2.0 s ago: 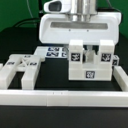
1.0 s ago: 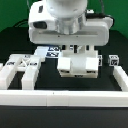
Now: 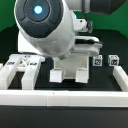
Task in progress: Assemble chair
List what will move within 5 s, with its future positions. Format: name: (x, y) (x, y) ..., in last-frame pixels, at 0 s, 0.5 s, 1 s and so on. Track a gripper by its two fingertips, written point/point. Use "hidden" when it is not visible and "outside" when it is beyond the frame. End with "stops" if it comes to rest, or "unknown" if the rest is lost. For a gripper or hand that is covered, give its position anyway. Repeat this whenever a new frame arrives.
white chair seat with legs: (71, 64) (75, 66) (71, 66) (71, 66) (71, 66) (71, 66) (71, 66) (71, 66) (71, 66) (71, 66) (73, 66)
gripper: (57, 53)/(68, 53) (49, 55)/(70, 56) (43, 56)/(66, 57) (47, 57)/(70, 60) (49, 60)/(73, 63) (26, 57)/(52, 58) (16, 58)/(42, 58) (16, 61)/(41, 61) (16, 71)/(40, 71) (16, 73)/(39, 73) (15, 77)/(39, 77)

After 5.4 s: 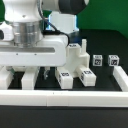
white chair backrest: (22, 70) (22, 70) (22, 70) (23, 65) (23, 53) (23, 38) (32, 35) (46, 35) (58, 35) (66, 34) (72, 33)
gripper: (16, 79)/(40, 79) (17, 81)/(40, 81) (21, 81)/(37, 81) (24, 79)/(35, 79) (22, 61)/(33, 61) (27, 39)/(39, 38) (37, 40)/(49, 39) (51, 41)/(63, 41) (69, 39)/(81, 39) (76, 40)/(87, 40) (84, 38)/(95, 37)

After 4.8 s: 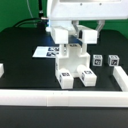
white chair backrest: (71, 33) (73, 34) (74, 35) (75, 35) (74, 35) (75, 35) (74, 35) (74, 35) (74, 37) (74, 39) (72, 44)
gripper: (81, 38)/(92, 38) (84, 39)/(94, 39) (85, 40)/(96, 39) (85, 40)/(95, 40) (85, 40)/(96, 39) (85, 39)/(96, 39) (85, 40)/(95, 39) (85, 39)/(95, 39) (85, 42)/(95, 42) (84, 44)/(94, 44) (82, 51)/(92, 51)

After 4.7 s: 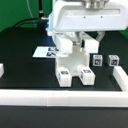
white chair seat with legs: (73, 65) (71, 64) (70, 65) (69, 64) (68, 62) (68, 60) (64, 62) (64, 63) (63, 64) stops
white chair backrest: (73, 41) (71, 46) (70, 48) (69, 48) (67, 48) (66, 48) (64, 48) stops
gripper: (83, 47)/(93, 47) (81, 53)/(91, 52) (80, 56)/(89, 55) (79, 56)/(88, 55) (72, 56)/(93, 56) (71, 56)/(93, 56) (67, 62)/(89, 61) (67, 67)/(90, 67) (67, 58)/(91, 58) (74, 38)/(99, 38) (100, 36)/(125, 36)

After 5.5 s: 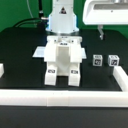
white cube nut with tags: (114, 61) (114, 61) (114, 61) (114, 61) (114, 61) (114, 61) (114, 62) (114, 62) (116, 62) (117, 61) (115, 39)
gripper: (105, 39)/outside (112, 44)/outside (111, 49)/outside (111, 51)/outside (112, 58)/outside (111, 57)/outside (109, 56)/outside (109, 59)/outside (109, 62)/(127, 63) (113, 62)/(122, 62) (112, 41)/(121, 41)

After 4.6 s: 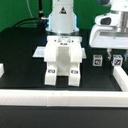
white cube nut with tags: (117, 61) (114, 34) (114, 35) (93, 28) (88, 29) (83, 31) (79, 32) (76, 33) (76, 34) stops
gripper: (114, 60)/(122, 61) (110, 37)/(120, 37) (109, 36)/(118, 35) (88, 29)/(98, 28) (85, 29)/(94, 28) (75, 31)/(84, 30) (74, 32)/(83, 31) (71, 33)/(80, 32) (71, 35)/(80, 34) stops

